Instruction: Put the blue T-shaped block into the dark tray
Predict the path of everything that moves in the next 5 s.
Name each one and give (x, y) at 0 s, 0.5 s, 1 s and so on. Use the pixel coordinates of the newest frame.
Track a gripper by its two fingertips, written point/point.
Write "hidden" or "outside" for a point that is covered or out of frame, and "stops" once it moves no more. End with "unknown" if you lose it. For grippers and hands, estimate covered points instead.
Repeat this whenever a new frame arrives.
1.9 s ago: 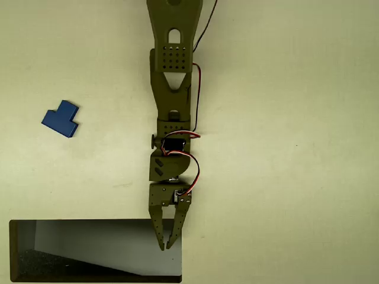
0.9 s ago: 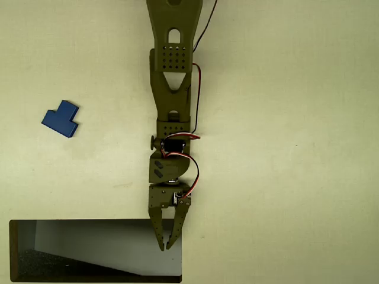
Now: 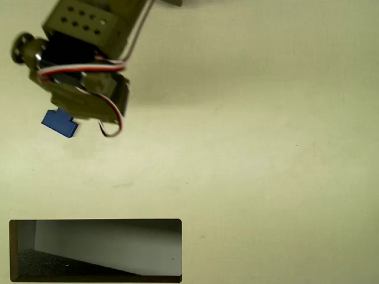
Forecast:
blue T-shaped block: (62, 120) (62, 120) (62, 120) (86, 137) (109, 153) (122, 163) (123, 172) (114, 183) stops
olive green robot gripper: (90, 106)/(96, 107) (32, 102)/(37, 103) (37, 99)/(41, 100) (68, 122)/(73, 123) (97, 142)/(102, 142) (114, 150)/(118, 149) (125, 161)/(129, 160) (123, 182)/(128, 180) (136, 173)/(141, 172) (122, 138)/(126, 139) (115, 151)/(119, 151)

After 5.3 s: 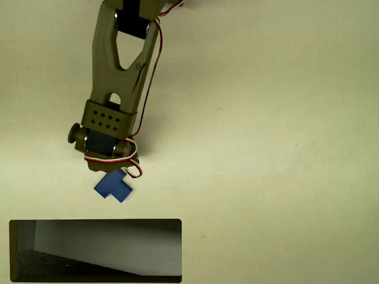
blue T-shaped block: (113, 185) (111, 203) (125, 247) hidden (39, 260) (39, 260) (39, 260) (39, 260) hidden hidden hidden
olive green robot gripper: (113, 166)/(117, 166) (111, 183)/(116, 183) (99, 238)/(104, 240) (130, 251)/(135, 251) (144, 249)/(149, 248) stops

